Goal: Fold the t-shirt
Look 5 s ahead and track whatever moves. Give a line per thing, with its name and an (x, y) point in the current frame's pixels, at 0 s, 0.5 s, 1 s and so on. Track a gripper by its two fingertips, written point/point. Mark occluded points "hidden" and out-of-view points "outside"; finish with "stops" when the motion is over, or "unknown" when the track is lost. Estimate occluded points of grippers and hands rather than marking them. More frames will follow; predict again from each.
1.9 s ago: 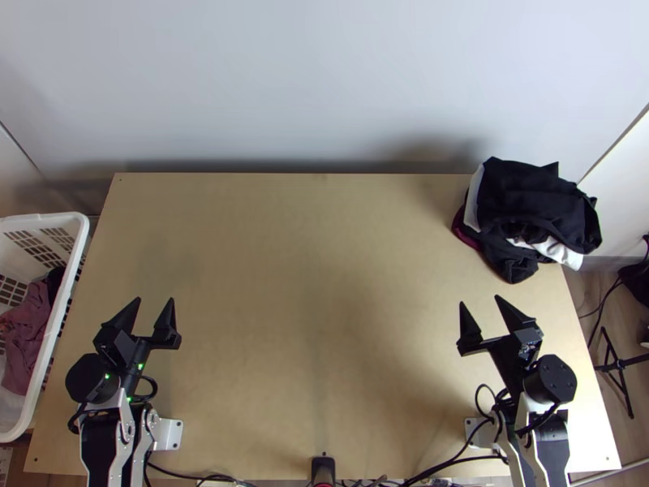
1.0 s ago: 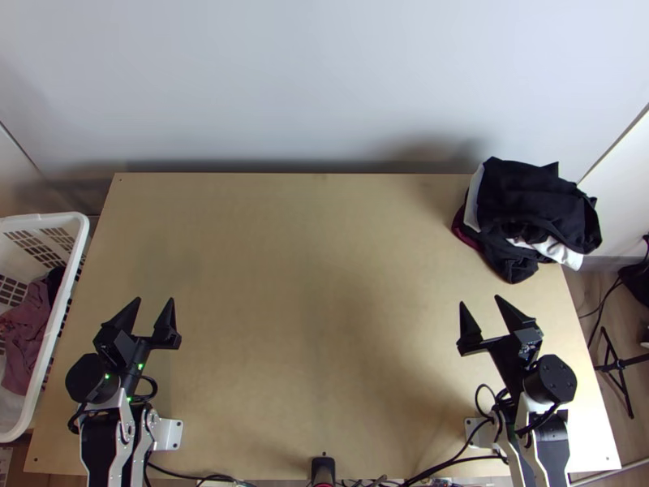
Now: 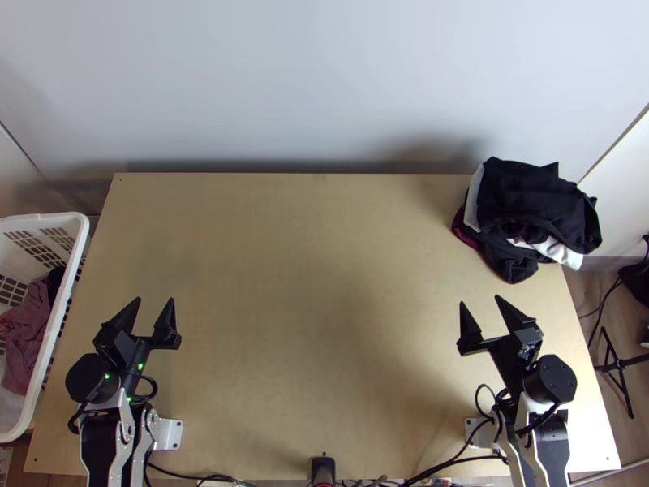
robot's left gripper: (145, 300)/(179, 302) (145, 300)/(179, 302) (145, 300)/(179, 302) (144, 299)/(179, 302) (137, 298)/(173, 299) (119, 271)/(156, 268) (112, 209)/(149, 203) (127, 188)/(164, 184) (57, 216)/(93, 202) outside/(22, 244) outside/(16, 280)
robot's right gripper: (458, 303)/(495, 295) (458, 303)/(495, 295) (457, 303)/(494, 295) (458, 300)/(495, 293) (468, 293)/(506, 289) (478, 255)/(518, 254) (463, 200)/(505, 199) (439, 183)/(480, 181) (434, 201)/(474, 198) (434, 209)/(474, 204) (435, 211)/(476, 205)

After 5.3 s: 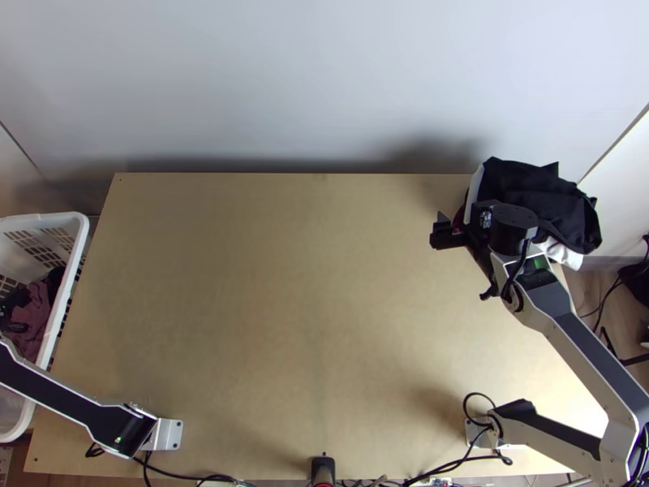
pink t-shirt: (20, 335) (20, 335) (20, 334) (18, 332) (16, 315) (37, 262) (39, 233) (134, 221) (244, 230) (329, 252) (342, 278)
robot's left gripper: outside/(22, 299) (5, 343)/(29, 323) (17, 355)/(36, 339) (15, 344)/(16, 343) outside (23, 245)/(25, 244) (20, 208)/(22, 207) (95, 188)/(96, 188) (234, 219)/(236, 220) (329, 227)/(331, 228) (363, 258)/(367, 261)
robot's right gripper: (436, 211)/(477, 205) (439, 210)/(481, 202) (442, 209)/(484, 201) (443, 212)/(486, 204) (448, 215)/(491, 208) (457, 222)/(502, 216) (466, 230)/(511, 226) (469, 238)/(514, 236) (475, 245)/(518, 246) (479, 254)/(522, 256) (479, 264)/(520, 267)

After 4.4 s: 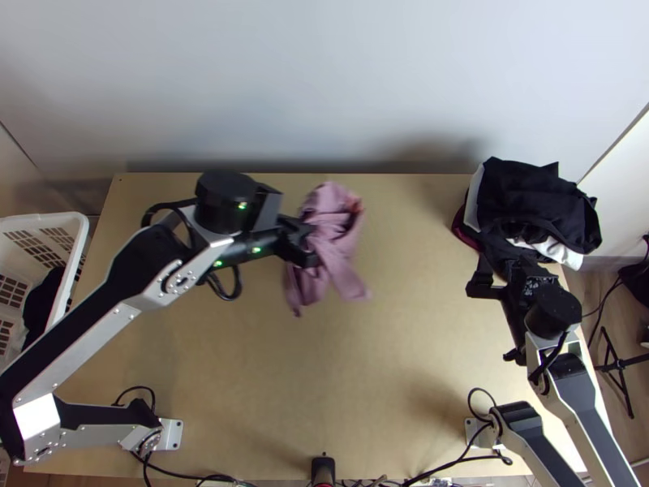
pink t-shirt: (327, 247) (339, 272) (350, 293) (350, 293) (350, 293) (350, 293) (350, 293) (349, 291) (347, 287) (371, 255) (396, 223)
robot's left gripper: (311, 226)/(313, 227) (367, 258)/(369, 259) (312, 231)/(334, 242) (255, 224)/(282, 232) (239, 268)/(271, 274) (237, 284)/(270, 290) (233, 285)/(266, 290) (229, 284)/(262, 287) (225, 285)/(258, 288) (225, 287)/(258, 290) (242, 291)/(275, 298)
robot's right gripper: (479, 252)/(521, 254) (479, 262)/(521, 265) (476, 267)/(517, 269) (452, 292)/(490, 288) (420, 308)/(453, 298) (392, 337)/(419, 322) (376, 351)/(401, 333) (378, 336)/(386, 330) (386, 283)/(386, 283) (426, 162)/(426, 162) (467, 90)/(468, 90)

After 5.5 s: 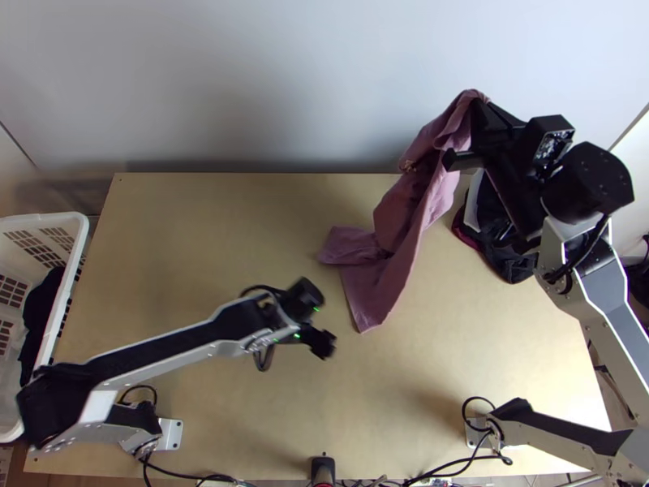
pink t-shirt: (403, 214) (405, 219) (409, 218) (414, 215) (419, 212) (404, 193) (375, 162) (363, 185) (352, 208) (351, 253) (354, 303)
robot's left gripper: (302, 322)/(331, 341) (357, 326)/(384, 351) (365, 314)/(391, 337) (358, 304)/(382, 325) (362, 300)/(362, 300) (288, 216)/(288, 216) (198, 129)/(198, 129) (134, 93)/(134, 93) (93, 117)/(93, 117) (63, 200)/(63, 200) (65, 247)/(65, 247)
robot's right gripper: (473, 94)/(473, 94) (483, 103)/(484, 103) (487, 102)/(487, 102) (489, 102)/(489, 102) (494, 110)/(495, 110) (510, 89)/(511, 89) (561, 30)/(562, 30) (555, 17)/(555, 18) (623, 63)/(624, 63) outside outside

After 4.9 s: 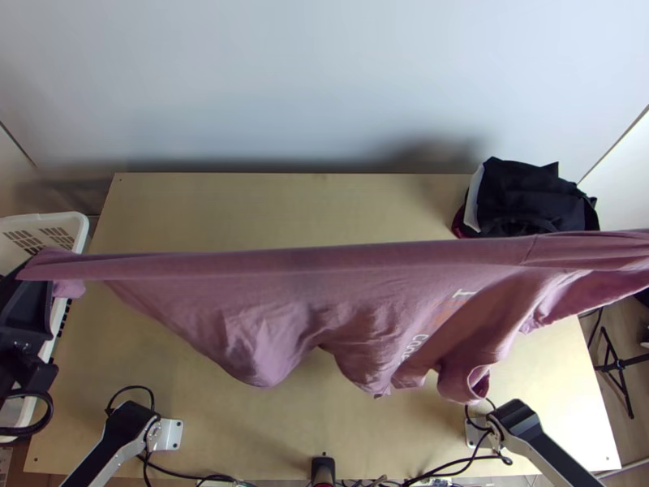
pink t-shirt: (355, 301) (350, 309) (330, 290) (318, 269) (316, 250) (316, 251) (318, 264) stops
robot's left gripper: (56, 240)/(56, 240) (135, 270)/(135, 270) (215, 228)/(215, 228) (217, 179)/(217, 179) (213, 158)/(213, 158) (213, 181)/(213, 181) (222, 228)/(222, 228) (210, 237)/(216, 239) (175, 246)/(203, 252) (175, 296)/(201, 305) (174, 298)/(200, 306)
robot's right gripper: outside (594, 221)/(595, 221) (455, 181)/(456, 181) (414, 152)/(414, 152) (418, 121)/(419, 121) (398, 162)/(398, 162) (405, 214)/(406, 214) (393, 252)/(401, 248) (402, 267)/(436, 255) (417, 304)/(452, 289) (419, 314)/(453, 298)

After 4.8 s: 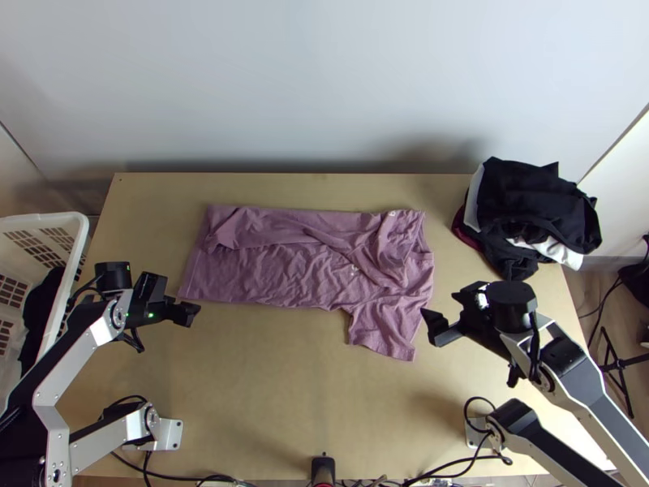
pink t-shirt: (320, 269) (320, 269) (320, 269) (321, 269) (321, 269) (322, 268) (322, 268) (323, 263) (323, 256) (321, 248) (318, 241)
robot's left gripper: (175, 302)/(201, 310) (174, 295)/(201, 302) (176, 290)/(203, 295) (176, 286)/(203, 291) (181, 283)/(207, 288) (177, 287)/(204, 292) (191, 297)/(202, 299) (196, 289)/(196, 289) (189, 255)/(189, 255) (192, 226)/(192, 226) (198, 212)/(198, 212)
robot's right gripper: (418, 311)/(452, 294) (414, 338)/(445, 322) (399, 352)/(426, 335) (392, 359)/(421, 347) (392, 359)/(419, 348) (393, 363)/(419, 352) (401, 364)/(413, 358) (402, 338)/(402, 338) (403, 287)/(403, 287) (410, 232)/(410, 232) (415, 210)/(415, 210)

